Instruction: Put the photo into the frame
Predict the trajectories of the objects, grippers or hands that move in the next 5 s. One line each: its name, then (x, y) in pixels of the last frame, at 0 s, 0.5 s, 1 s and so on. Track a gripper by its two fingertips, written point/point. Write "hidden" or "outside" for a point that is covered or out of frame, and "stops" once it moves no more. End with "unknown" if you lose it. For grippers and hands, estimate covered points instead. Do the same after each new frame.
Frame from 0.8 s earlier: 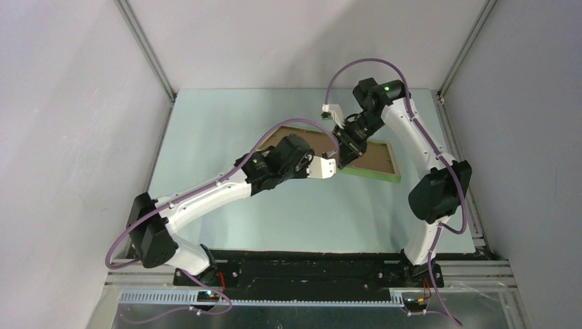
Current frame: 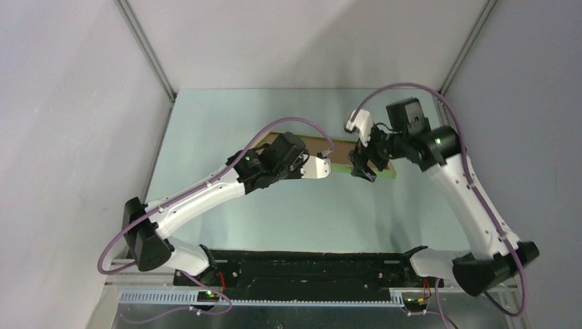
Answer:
green picture frame with seaside photo: (323, 155) (320, 154) (318, 153) (317, 153) (316, 152) (315, 151) (313, 148) (311, 141) (313, 129) (319, 129) (319, 139)
robot's left gripper: (287, 157)/(288, 164) (280, 155)/(281, 161) (275, 154)/(276, 160) (273, 153)/(274, 159) (273, 152)/(274, 158) (272, 151)/(273, 157) (270, 148)/(272, 158) (243, 118)/(259, 145) (228, 126)/(249, 150) (232, 136)/(253, 158) (235, 140)/(255, 162)
robot's right gripper: (352, 172)/(361, 151) (351, 179)/(360, 153) (352, 166)/(360, 141) (351, 161)/(356, 141) (347, 160)/(352, 142) (346, 156)/(347, 150) (346, 157)/(346, 151) (343, 145)/(345, 139) (343, 126)/(346, 123) (352, 122)/(356, 122) (355, 146)/(357, 148)

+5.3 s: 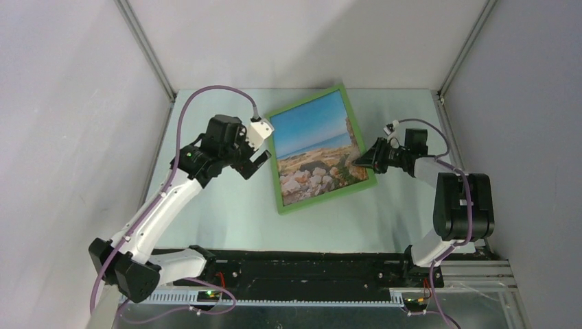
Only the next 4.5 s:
robot's left gripper: (237, 142)/(256, 163) (239, 143)/(257, 164) (241, 144)/(259, 165) (241, 144)/(259, 165) (233, 146)/(254, 165) (201, 143)/(230, 151) (167, 150)/(199, 148) (168, 164)/(198, 160) (175, 168)/(204, 165) (174, 165)/(204, 162)
robot's right gripper: (352, 163)/(354, 165) (349, 177)/(353, 181) (349, 176)/(357, 184) (358, 176)/(369, 184) (371, 160)/(389, 162) (393, 145)/(418, 146) (402, 154)/(428, 157) (408, 165)/(438, 167) (411, 173)/(442, 175) (410, 173)/(441, 174)

